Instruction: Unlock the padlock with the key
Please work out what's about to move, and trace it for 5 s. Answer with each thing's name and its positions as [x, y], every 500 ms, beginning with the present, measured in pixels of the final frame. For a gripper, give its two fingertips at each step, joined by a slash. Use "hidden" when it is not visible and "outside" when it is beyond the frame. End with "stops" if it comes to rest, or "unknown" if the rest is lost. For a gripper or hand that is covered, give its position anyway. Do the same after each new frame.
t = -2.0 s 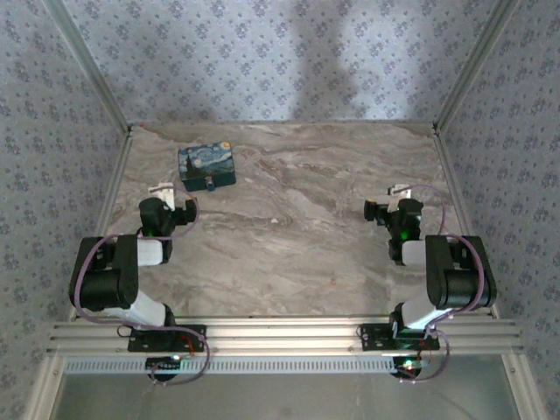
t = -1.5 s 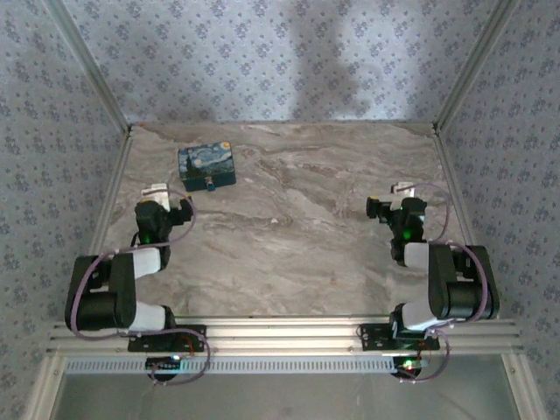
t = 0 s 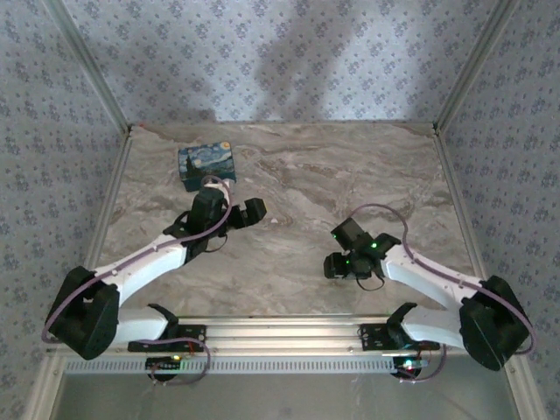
small key: [333, 281] hidden hidden hidden hidden [319, 219] [305, 207] [299, 207] [297, 207] hidden hidden
robot's left gripper: [240, 213]/[263, 205] [241, 212]/[264, 204] [240, 211]/[263, 204] [239, 211]/[262, 203] [243, 208]/[265, 201] [276, 186]/[286, 189] [298, 195]/[304, 201] [302, 198]/[304, 200] stops
robot's right gripper: [330, 271]/[347, 271] [329, 279]/[341, 278] [331, 279]/[336, 279] [332, 277]/[332, 277] [327, 263]/[328, 263] [323, 221]/[323, 221] [307, 214]/[308, 214] [301, 213]/[302, 212] [300, 212]/[302, 209] [297, 212]/[300, 208] [296, 213]/[300, 207]

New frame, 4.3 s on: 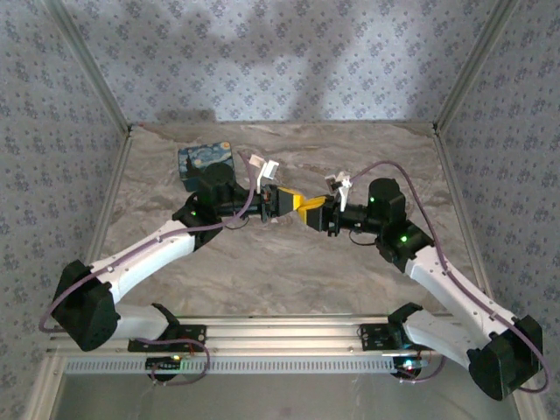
blue Starry Night box: [207, 166] [207, 166] [207, 166] [207, 166] [207, 166] [207, 166] [207, 166] [207, 167] [207, 167] [219, 172] [246, 186]
small blue padlock: hidden hidden hidden hidden hidden hidden hidden hidden [211, 186] [224, 191] [237, 201]
small key: hidden hidden hidden hidden [297, 207] [305, 208] [313, 210] [320, 212] [328, 215] [338, 216] [346, 216]
robot's left gripper: [303, 199]/[303, 199] [303, 198]/[303, 198] [303, 198]/[303, 198] [302, 198]/[302, 198] [301, 197]/[301, 197] [288, 186]/[298, 193] [223, 167]/[245, 165] [219, 161]/[243, 161] [221, 163]/[245, 166] [231, 167]/[255, 171] [260, 187]/[283, 196]
robot's right gripper: [298, 211]/[301, 207] [296, 212]/[299, 209] [296, 212]/[300, 207] [298, 212]/[300, 209] [299, 211]/[300, 211] [305, 213]/[306, 213] [323, 217]/[324, 217] [330, 219]/[331, 219] [332, 220]/[333, 220] [342, 222]/[342, 222] [349, 222]/[349, 222]

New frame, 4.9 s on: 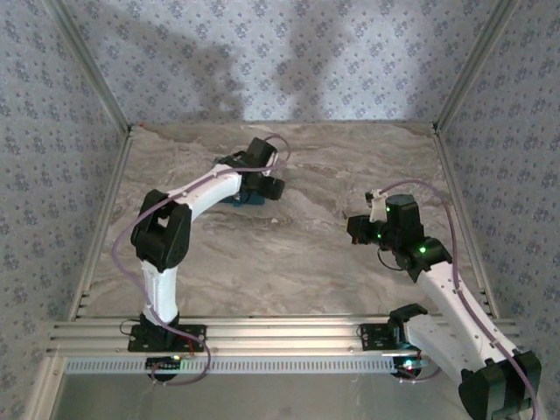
blue Starry Night box: [239, 182] [272, 203] [283, 210] stops
small blue padlock: [237, 201] hidden [276, 234] [276, 234] [277, 233] [277, 233] hidden hidden hidden hidden hidden
small key: [345, 215] [352, 217] [354, 218] [342, 219] [306, 211] [290, 204] hidden hidden hidden hidden hidden
robot's left gripper: [253, 183]/[276, 191] [283, 210]/[306, 221] [297, 219]/[320, 231] [270, 200]/[296, 211] [236, 227]/[260, 231] [255, 230]/[273, 233] [265, 238]/[280, 242] [269, 233]/[283, 238] [271, 234]/[284, 238] stops
robot's right gripper: [347, 222]/[348, 222] [354, 224]/[355, 224] [357, 225]/[357, 225] [348, 225]/[349, 225] [307, 219]/[307, 219] [289, 205]/[289, 205] stops

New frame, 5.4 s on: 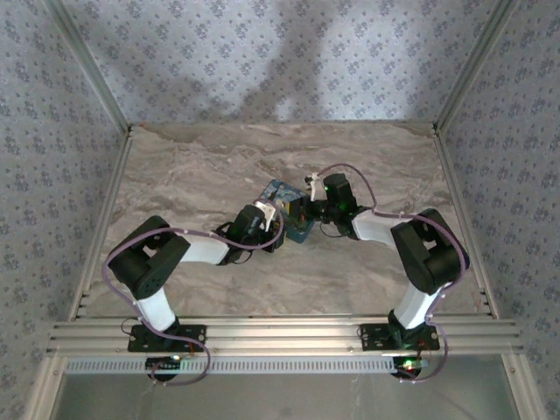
robot's left gripper: [276, 232]/[283, 234] [277, 231]/[282, 233] [279, 230]/[283, 231] [284, 229]/[287, 228] [286, 229]/[290, 228] [286, 229]/[290, 228] [287, 229]/[290, 228] [288, 229]/[291, 228] [288, 229]/[292, 228] [289, 228]/[292, 226] [289, 225]/[293, 223]
robot's right gripper: [286, 208]/[287, 208] [287, 206]/[287, 206] [302, 214]/[303, 214] [305, 246]/[305, 246] [303, 249]/[303, 249] [301, 245]/[301, 244] [299, 240]/[299, 240] stops

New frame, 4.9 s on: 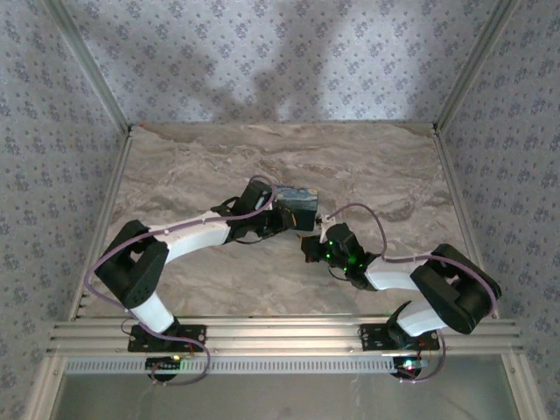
small key: [298, 236] [298, 235] [298, 233] [297, 231] [297, 230] [297, 230] [296, 230] [295, 230] [294, 229] hidden [286, 234]
robot's left gripper: [289, 225]/[293, 223] [289, 225]/[293, 223] [290, 224]/[293, 222] [289, 224]/[293, 222] [289, 225]/[292, 223] [288, 225]/[292, 223] [288, 225]/[291, 223] [288, 223]/[292, 221] [288, 227]/[292, 225] [288, 230]/[291, 228] [270, 229]/[283, 220]
robot's right gripper: [302, 239]/[302, 239] [301, 238]/[302, 238] [302, 236]/[302, 236] [301, 234]/[301, 234] [300, 234]/[301, 234] [299, 234]/[300, 234] [297, 232]/[298, 232] [296, 228]/[296, 228] [296, 233]/[296, 233] [296, 236]/[296, 236] [291, 236]/[291, 236]

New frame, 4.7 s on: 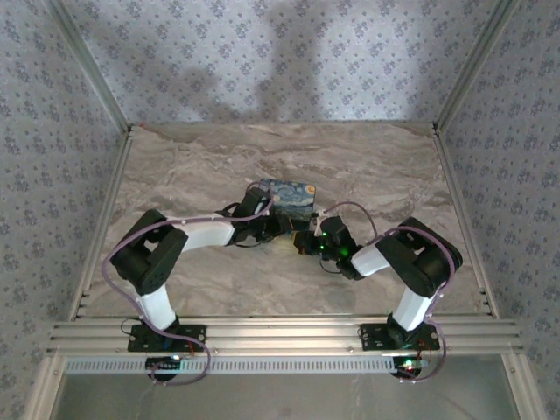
robot's left gripper: [283, 231]/[289, 227] [264, 235]/[276, 225] [270, 235]/[278, 225] [276, 231]/[281, 225] [282, 225]/[283, 223] [284, 225]/[285, 224] stops
robot's right gripper: [294, 237]/[295, 237] [288, 237]/[288, 237] [286, 238]/[286, 239] [284, 238]/[284, 238] [285, 236]/[286, 236] [290, 229]/[296, 229] [297, 231]/[312, 220] [292, 249]/[302, 228] [290, 246]/[297, 232] [289, 240]/[293, 232] [289, 235]/[290, 234]

